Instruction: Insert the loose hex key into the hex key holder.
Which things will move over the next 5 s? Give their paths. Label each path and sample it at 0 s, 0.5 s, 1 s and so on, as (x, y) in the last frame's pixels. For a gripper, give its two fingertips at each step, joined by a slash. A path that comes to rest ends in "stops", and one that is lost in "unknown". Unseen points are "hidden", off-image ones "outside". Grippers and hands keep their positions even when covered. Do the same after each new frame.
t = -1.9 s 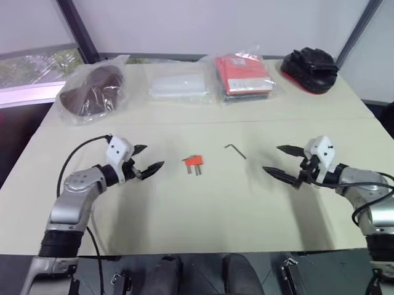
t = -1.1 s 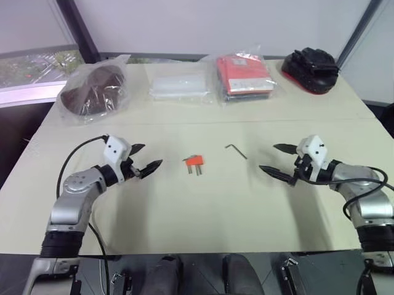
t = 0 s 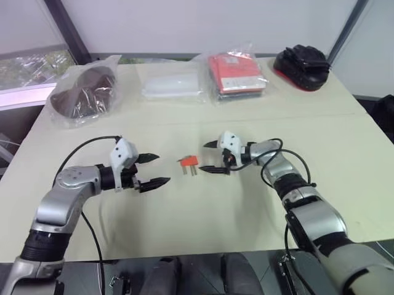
orange hex key holder: (189, 162) (183, 163) (187, 154) (194, 132) (196, 126) (196, 124) (196, 123) (184, 137) (181, 152) (187, 151) (187, 152)
left gripper: (159, 157)/(171, 178) (157, 159)/(170, 179) (161, 149)/(175, 168) (175, 126)/(186, 140) (190, 118)/(198, 132) (200, 123)/(203, 128) (202, 123)/(205, 126) (189, 138)/(191, 141) (186, 153)/(189, 155) (192, 152)/(195, 155) (191, 152)/(195, 155)
right gripper: (203, 146)/(198, 168) (189, 155)/(188, 169) (192, 147)/(191, 158) (199, 125)/(201, 135) (201, 119)/(204, 129) (201, 117)/(204, 128) (201, 115)/(204, 132) (226, 110)/(218, 134) (240, 128)/(226, 146) (231, 135)/(220, 149) (227, 140)/(225, 143)

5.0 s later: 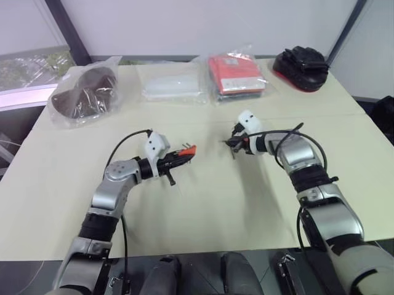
orange hex key holder: (187, 152) (195, 138) (201, 131) (202, 132) (203, 132) (205, 134) (208, 136) (206, 136) (201, 130) (198, 142) (202, 144)
L-shaped metal hex key: (230, 147) (218, 123) (211, 109) (212, 110) (212, 111) (214, 114) (215, 116) (212, 125) (205, 122) (204, 135) (207, 135)
left gripper: (191, 152)/(195, 155) (200, 139)/(202, 141) (205, 133)/(208, 135) (206, 133)/(209, 136) (207, 134)/(210, 136) (209, 136)/(212, 138) (212, 137)/(215, 140) (210, 137)/(213, 140) (203, 131)/(206, 134) (202, 143)/(205, 146) (205, 145)/(208, 148)
right gripper: (227, 140)/(225, 143) (217, 110)/(216, 114) (211, 93)/(210, 97) (212, 94)/(211, 99) (214, 95)/(212, 100) (215, 97)/(213, 102) (217, 100)/(214, 104) (211, 111)/(209, 120) (212, 111)/(205, 131) (214, 104)/(203, 131) (205, 117)/(199, 132)

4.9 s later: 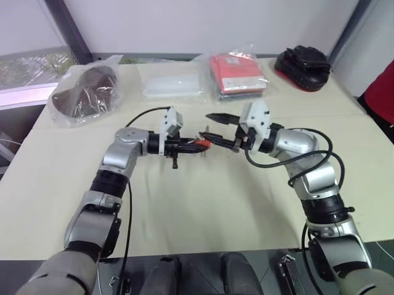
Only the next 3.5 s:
orange hex key holder: (201, 144) (203, 143) (203, 141) (203, 137) (203, 134) (205, 134) (206, 135) (198, 143)
L-shaped metal hex key: (206, 136) (209, 132) (211, 131) (211, 126) (212, 124) (211, 126) (211, 128) (203, 142)
left gripper: (205, 145)/(208, 148) (206, 144)/(209, 147) (206, 143)/(209, 146) (207, 138)/(210, 141) (208, 135)/(211, 138) (208, 135)/(212, 138) (209, 135)/(212, 138) (202, 143)/(205, 147)
right gripper: (206, 116)/(199, 133) (203, 125)/(201, 128) (209, 110)/(198, 141) (212, 112)/(201, 131) (213, 118)/(205, 125) (213, 120)/(206, 126) (214, 121)/(206, 128) (228, 133)/(218, 152)

